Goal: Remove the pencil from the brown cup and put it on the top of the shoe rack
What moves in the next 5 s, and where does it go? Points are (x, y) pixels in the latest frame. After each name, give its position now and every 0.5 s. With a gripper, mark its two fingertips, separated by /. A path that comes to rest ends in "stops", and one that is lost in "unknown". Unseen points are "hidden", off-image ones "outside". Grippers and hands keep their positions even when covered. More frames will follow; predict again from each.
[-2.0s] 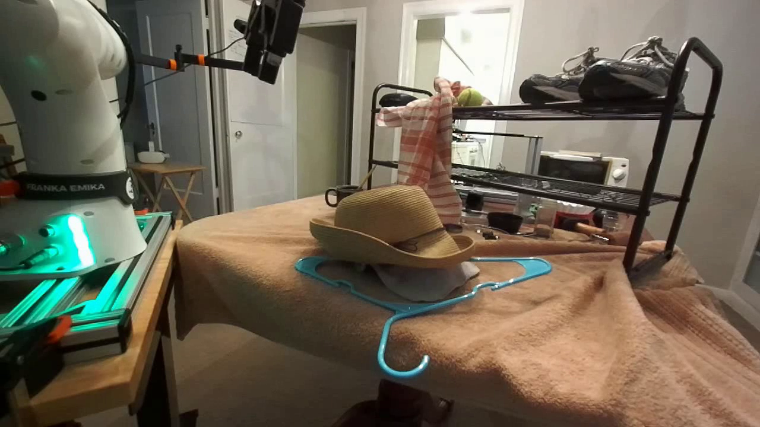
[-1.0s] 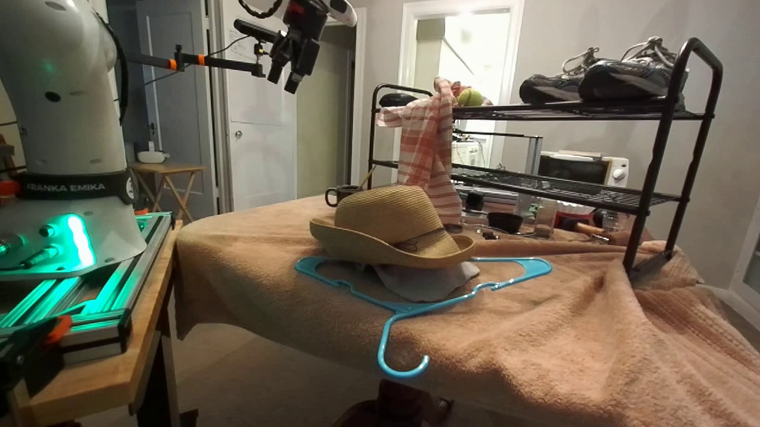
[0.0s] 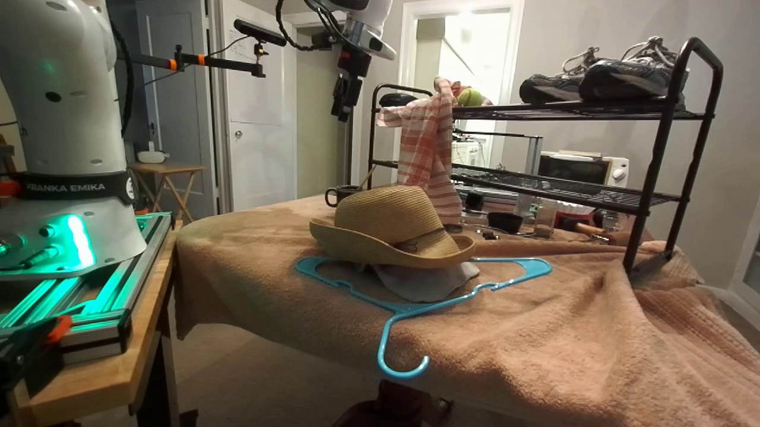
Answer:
gripper: (342, 122)/(335, 116) (344, 121)/(336, 116) (359, 140)/(353, 133) (370, 154)/(364, 150) (376, 163)/(370, 160) (379, 172)/(377, 170) stops

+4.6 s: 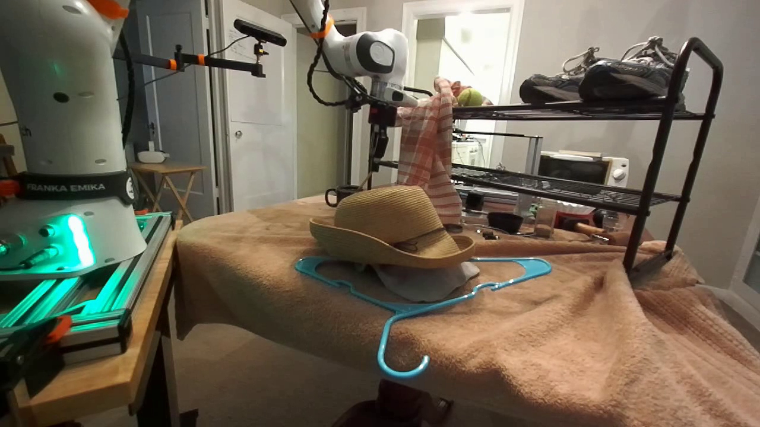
yellow pencil: (361, 189) (365, 172) (369, 155) (378, 126) (388, 103) (398, 88) (418, 76) (443, 54) (480, 47) (497, 71) (503, 79)
gripper: (375, 171)/(374, 171) (375, 169)/(375, 168) (383, 136)/(382, 136) (389, 99)/(389, 99) (405, 84)/(406, 83) (410, 72)/(410, 70) (426, 64)/(427, 62) (447, 42)/(447, 39) (476, 38)/(477, 34) (489, 74)/(490, 70) (503, 80)/(505, 77)

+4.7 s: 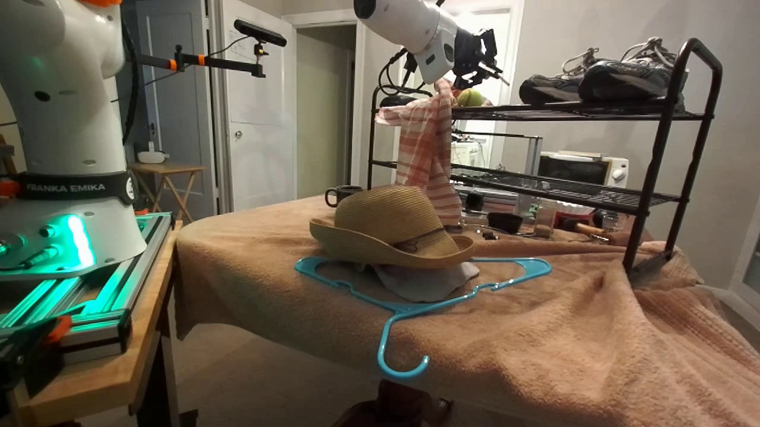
yellow pencil: (502, 78) (503, 79) (503, 81) (508, 82) (512, 85) (517, 87) hidden hidden hidden hidden hidden
gripper: (495, 77)/(496, 74) (502, 84)/(504, 81) (495, 85)/(497, 82) (513, 72)/(516, 68) (514, 75)/(517, 72) (510, 90)/(512, 87) (506, 102)/(509, 99) (498, 105)/(515, 87) (492, 92)/(517, 57) (469, 81)/(491, 45) (428, 113)/(446, 85)

